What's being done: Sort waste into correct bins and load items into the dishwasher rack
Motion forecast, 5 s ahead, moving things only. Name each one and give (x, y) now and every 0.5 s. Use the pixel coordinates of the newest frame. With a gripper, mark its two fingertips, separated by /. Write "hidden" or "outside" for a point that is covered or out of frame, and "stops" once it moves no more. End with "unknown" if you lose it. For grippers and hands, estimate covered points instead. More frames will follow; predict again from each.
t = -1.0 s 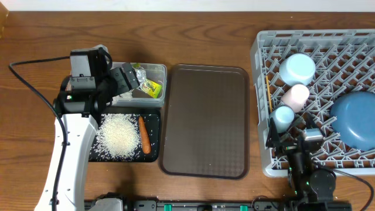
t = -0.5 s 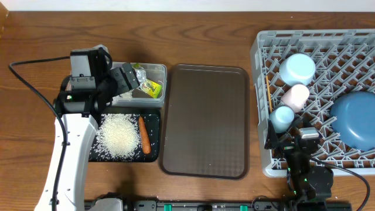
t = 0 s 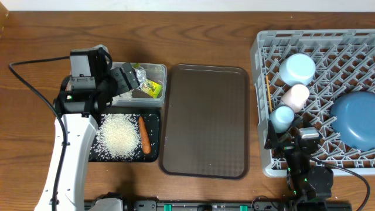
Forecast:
robot's left gripper: (109, 81)/(136, 71) (109, 80)/(136, 71) (108, 82)/(137, 73) (94, 88)/(127, 80) (80, 107)/(118, 103) (67, 126)/(107, 121) (96, 142)/(127, 134) (110, 156)/(137, 148) (100, 123)/(129, 120) (105, 119)/(133, 117) (113, 121)/(140, 120)

